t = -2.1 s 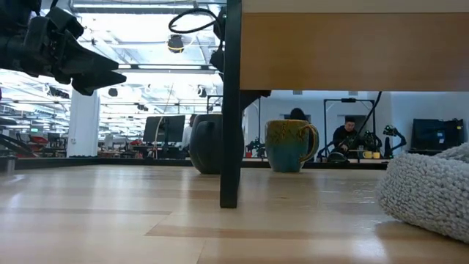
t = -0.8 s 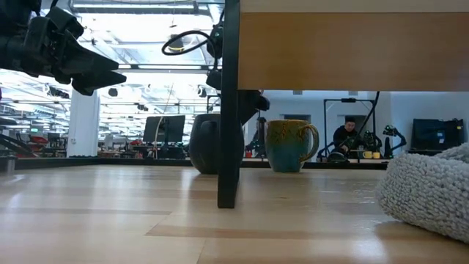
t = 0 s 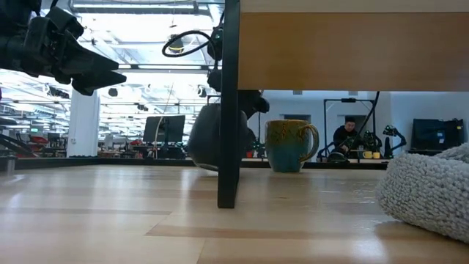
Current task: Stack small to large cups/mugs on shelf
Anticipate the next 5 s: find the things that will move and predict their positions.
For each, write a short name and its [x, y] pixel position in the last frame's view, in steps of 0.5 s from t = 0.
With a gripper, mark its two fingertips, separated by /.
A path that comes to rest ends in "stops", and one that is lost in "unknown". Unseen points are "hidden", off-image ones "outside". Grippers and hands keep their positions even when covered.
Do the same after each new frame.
dark gray round mug: [218, 136] [221, 137] [226, 104] hidden hidden hidden hidden hidden hidden hidden hidden
robot's right gripper: [223, 137]/[225, 137] [225, 138]/[225, 138] [230, 105]/[231, 105] [253, 71]/[254, 71] [269, 45]/[270, 46] [304, 19]/[304, 19] [354, 23]/[354, 24] [395, 34]/[395, 35] [381, 26]/[381, 28] [377, 31]/[377, 32] [378, 27]/[377, 34]

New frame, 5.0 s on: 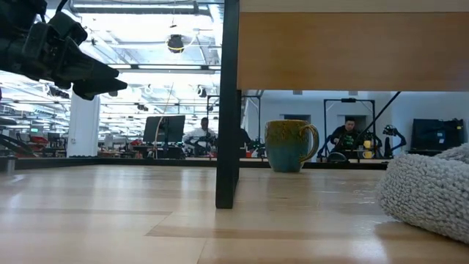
robot's right gripper: [378, 27]/[377, 34] [370, 7]/[371, 16] [349, 1]/[349, 10] [328, 29]/[330, 32] [312, 58]/[315, 61] [309, 73]/[310, 76] [302, 56]/[304, 61] [281, 40]/[285, 47] [276, 38]/[280, 45] [281, 48]/[283, 50] [276, 72]/[273, 72]

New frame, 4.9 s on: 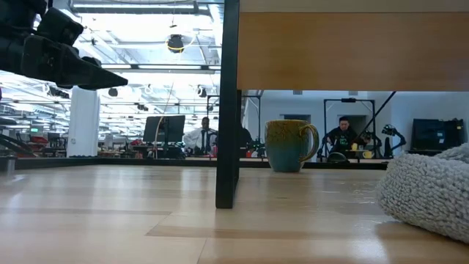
robot's right gripper: [274, 65]/[272, 66] [274, 76]/[269, 74] [266, 72]/[261, 71] [261, 97]/[256, 95] [258, 103]/[254, 101] [261, 103]/[253, 101] [257, 103]/[251, 100] [262, 105]/[257, 102] [265, 106]/[260, 102] stops

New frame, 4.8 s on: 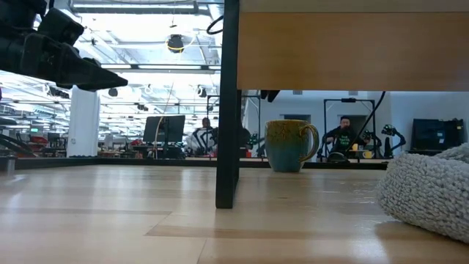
teal and ochre glazed mug: [289, 145] [289, 145] [289, 145] [289, 145] [289, 145] [291, 145] [288, 145] [284, 143] [279, 140] [276, 140] [276, 143]
robot's right gripper: [266, 106]/[260, 102] [269, 108]/[261, 103] [269, 120]/[261, 115] [271, 132]/[261, 128] [272, 136]/[265, 133] [270, 136]/[265, 134] [270, 136]/[266, 134] [273, 134]/[271, 133] [277, 130]/[277, 130] [270, 122]/[269, 122] [270, 128]/[270, 128]

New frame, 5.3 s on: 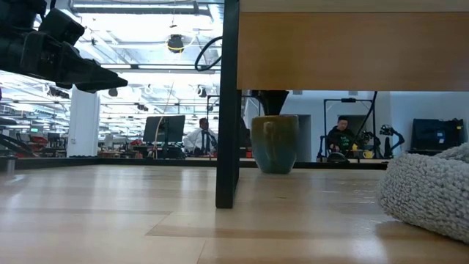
robot's right gripper: [268, 129]/[266, 129] [268, 129]/[264, 129] [262, 129]/[259, 128] [261, 128]/[258, 128] [262, 128]/[259, 128] [263, 130]/[261, 130] [263, 130]/[261, 130] [263, 130]/[261, 130] [260, 130]/[258, 130] [268, 154]/[266, 153] [268, 151]/[267, 151]

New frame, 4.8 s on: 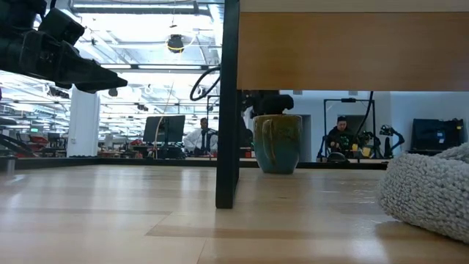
teal and ochre glazed mug: [278, 144] [278, 143] [271, 112] [268, 63] hidden hidden hidden hidden hidden hidden hidden
robot's right gripper: [268, 151]/[266, 151] [269, 149]/[268, 149] [263, 120]/[263, 120] [269, 75]/[268, 75] [285, 30]/[285, 31] [329, 28]/[328, 29] [377, 26]/[376, 27] [405, 42]/[402, 43] [441, 45]/[436, 47] outside/[466, 41] outside/[465, 47]

